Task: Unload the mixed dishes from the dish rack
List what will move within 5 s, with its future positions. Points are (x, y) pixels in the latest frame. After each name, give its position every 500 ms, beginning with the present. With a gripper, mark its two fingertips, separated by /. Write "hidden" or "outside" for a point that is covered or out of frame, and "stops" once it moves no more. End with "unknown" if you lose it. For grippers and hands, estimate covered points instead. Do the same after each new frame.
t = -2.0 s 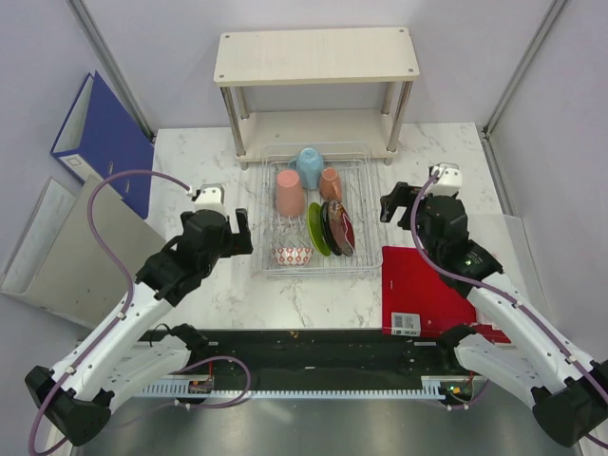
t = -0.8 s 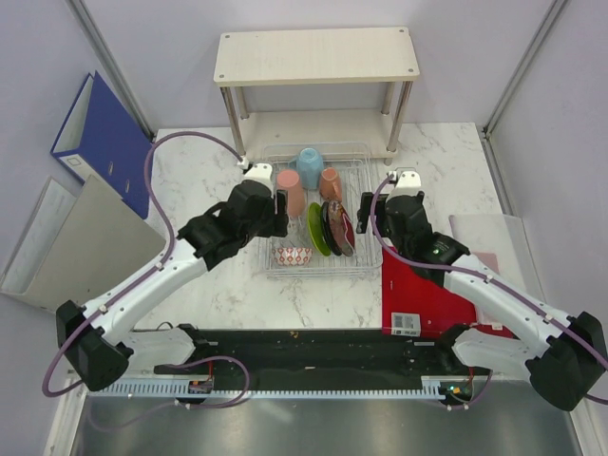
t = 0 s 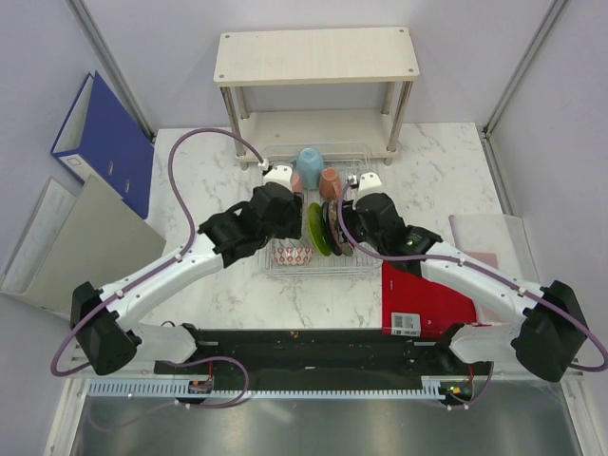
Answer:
red floral plate: (341, 228) (341, 228) (341, 228) (342, 226) hidden hidden (352, 225) (335, 240) (326, 250) (322, 250) (317, 248)
robot's left gripper: (277, 217)/(300, 221) (274, 222)/(297, 224) (271, 227)/(294, 230) (270, 228)/(293, 231) (271, 228)/(293, 231) (269, 223)/(294, 225) (272, 222)/(298, 226) (273, 226)/(300, 236) (281, 227)/(305, 237) (296, 241)/(302, 244) (300, 238)/(300, 238)
robot's right gripper: (337, 224)/(356, 219) (329, 229)/(345, 223) (328, 230)/(336, 227) (334, 225)/(334, 225) (334, 215)/(334, 215) (351, 218)/(351, 218) (346, 247)/(346, 247) (333, 266)/(333, 266) (326, 275)/(326, 275) (323, 275)/(323, 275) (316, 284)/(323, 260)

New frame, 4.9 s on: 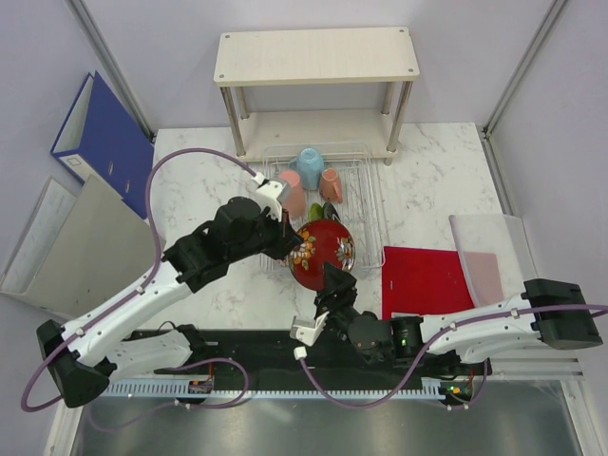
red floral plate: (321, 254) (295, 218) (228, 182) (219, 185) (218, 185) (223, 190) stops
robot's left gripper: (301, 238)/(301, 238) (271, 207)/(271, 207) (203, 185)/(203, 185) (198, 188)/(198, 188) (202, 185)/(202, 185) (204, 200)/(210, 193) (205, 223)/(217, 210) (220, 196)/(232, 183) (229, 219)/(244, 209) (229, 228)/(244, 219) (230, 230)/(244, 222)
robot's right gripper: (317, 283)/(322, 263) (336, 247)/(373, 226) (377, 237)/(409, 231) (362, 246)/(395, 237) (364, 247)/(398, 238) (357, 248)/(392, 239) (356, 249)/(391, 241) (338, 217)/(374, 212) (325, 226)/(342, 221) (318, 234)/(332, 229) (325, 231)/(325, 231)

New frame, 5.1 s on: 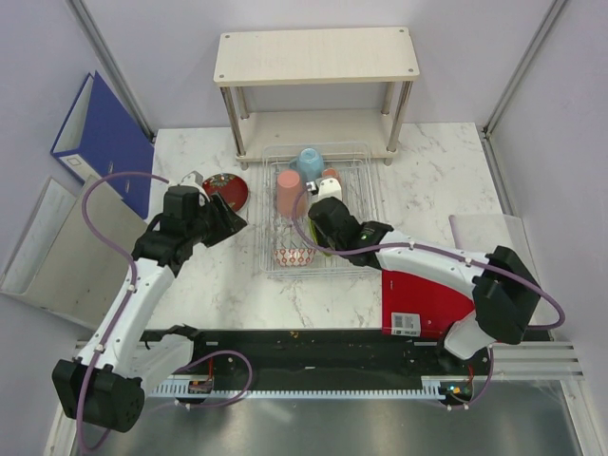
black plate: hidden hidden (328, 235) (313, 265) (304, 267) (300, 267) (252, 216) (222, 190) (215, 182) (222, 188) (227, 193)
robot's left gripper: (230, 230)/(244, 222) (231, 231)/(246, 224) (245, 220)/(265, 215) (267, 236)/(285, 238) (280, 254)/(290, 258) (286, 255)/(286, 255) (234, 213)/(234, 213) (209, 187)/(209, 187) (204, 183)/(204, 183) (208, 191)/(211, 188) (205, 211)/(218, 200)
robot's right gripper: (323, 227)/(323, 227) (329, 210)/(329, 210) (330, 265)/(330, 265) (314, 288)/(314, 288) (307, 286)/(307, 286) (306, 293)/(312, 272) (320, 265)/(356, 240) (351, 260)/(386, 242) (360, 260)/(394, 242) (351, 264)/(386, 245) (342, 266)/(377, 247)

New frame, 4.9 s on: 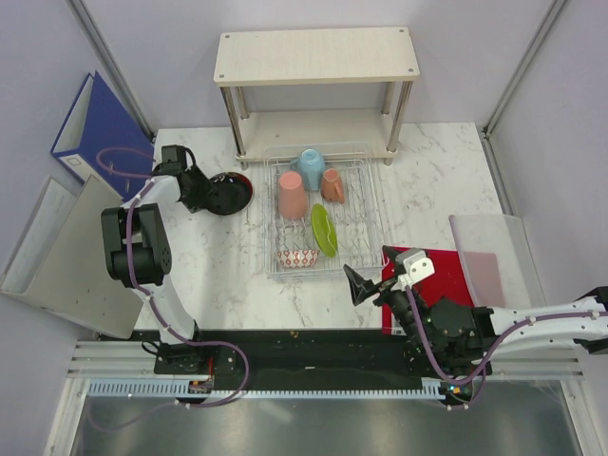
green plate: (324, 230) (324, 230) (324, 230) hidden hidden hidden (319, 200) (322, 251) (315, 262) (295, 266) (291, 261)
robot's left gripper: (206, 206)/(218, 196) (198, 215)/(211, 203) (233, 186)/(250, 178) (222, 222)/(240, 215) (223, 231)/(240, 225) (224, 234)/(241, 228) (226, 234)/(243, 228) (247, 226)/(262, 224) (258, 249)/(271, 253) (270, 262)/(281, 267) (273, 258)/(273, 258)
robot's right gripper: (344, 265)/(380, 246) (337, 267)/(372, 248) (319, 226)/(354, 213) (299, 235)/(327, 220) (311, 232)/(321, 227) (313, 231)/(313, 231) (316, 212)/(316, 212) (323, 283)/(323, 283) (319, 285)/(319, 285) (298, 290)/(298, 290) (297, 297)/(302, 273)

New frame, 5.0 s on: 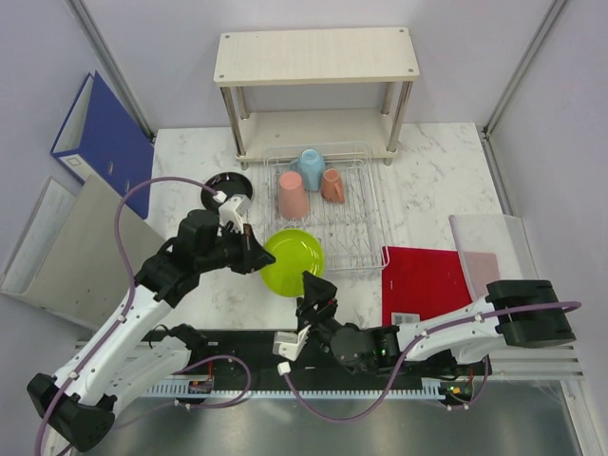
green plate: (292, 262) (245, 213) (220, 181) (222, 171) (224, 182) (228, 191) stops
robot's left gripper: (273, 258)/(273, 258) (223, 210)/(223, 210) (215, 191)/(215, 191) (210, 179)/(210, 179) (214, 190)/(214, 190) (213, 206)/(219, 198) (207, 202)/(215, 191) (212, 210)/(221, 200) (256, 186)/(276, 180) (250, 225)/(280, 221) (244, 224)/(275, 221)
robot's right gripper: (297, 297)/(302, 273) (337, 222)/(375, 208) (336, 233)/(370, 218) (339, 236)/(372, 221) (330, 240)/(363, 225) (329, 241)/(361, 226) (326, 245)/(358, 230) (326, 244)/(359, 230) (348, 195)/(381, 194) (319, 182)/(350, 177) (327, 183)/(358, 182)

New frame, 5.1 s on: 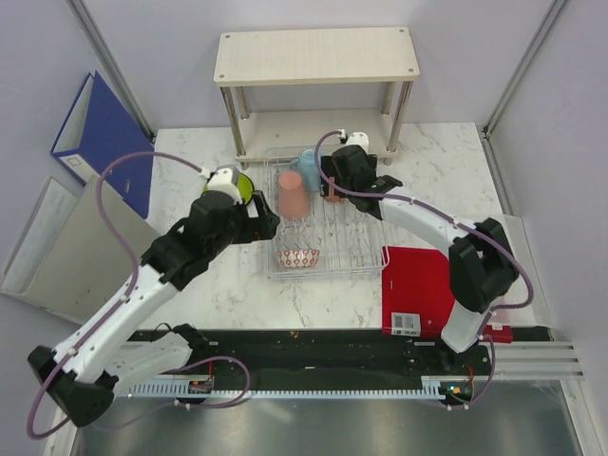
tall pink cup: (293, 195) (293, 195) (293, 195) (291, 193) (286, 189) (308, 176) (333, 199) (332, 193) (331, 198) (335, 193) (381, 146)
robot's left gripper: (246, 221)/(277, 218) (273, 175)/(305, 172) (278, 178)/(308, 176) (282, 183)/(302, 183) (271, 177)/(294, 176) (289, 168)/(307, 171) (313, 181)/(311, 182) (320, 186)/(313, 177) (319, 191)/(312, 182) (318, 192)/(310, 183) (271, 168)/(283, 162)
robot's right gripper: (329, 183)/(359, 182) (351, 179)/(383, 182) (347, 194)/(377, 196) (344, 198)/(375, 200) (344, 199)/(374, 201) (358, 197)/(388, 200) (380, 208)/(398, 208) (379, 217)/(385, 216) (357, 209)/(365, 207) (353, 197)/(353, 197) (412, 147)/(412, 147)

